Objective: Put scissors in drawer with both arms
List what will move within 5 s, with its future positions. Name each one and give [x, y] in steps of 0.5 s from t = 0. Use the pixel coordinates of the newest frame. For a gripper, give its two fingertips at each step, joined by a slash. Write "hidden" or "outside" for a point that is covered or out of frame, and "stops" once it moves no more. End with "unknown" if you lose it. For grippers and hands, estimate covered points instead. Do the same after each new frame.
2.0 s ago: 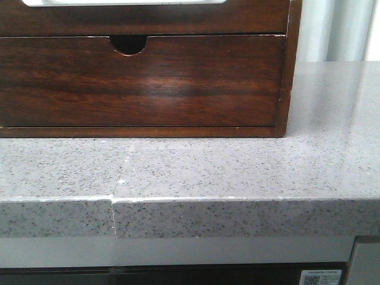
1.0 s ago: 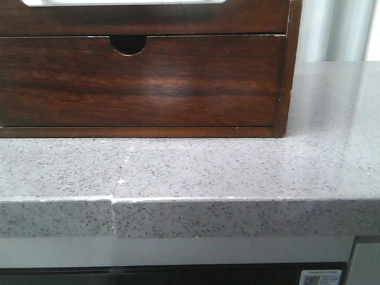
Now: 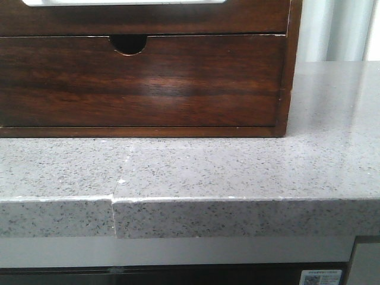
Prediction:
left gripper: outside outside outside outside outside outside outside [47, 22]/[42, 16] [53, 16]/[47, 9] [58, 10]/[51, 4] [60, 6]/[52, 1]

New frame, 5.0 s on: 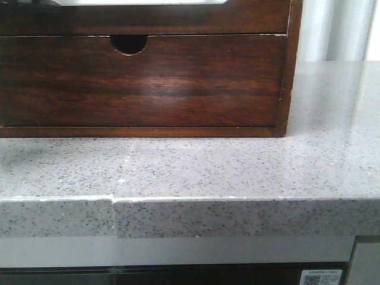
dark wooden drawer with white insert: [144, 17] [163, 25] [181, 33] [187, 36] stops

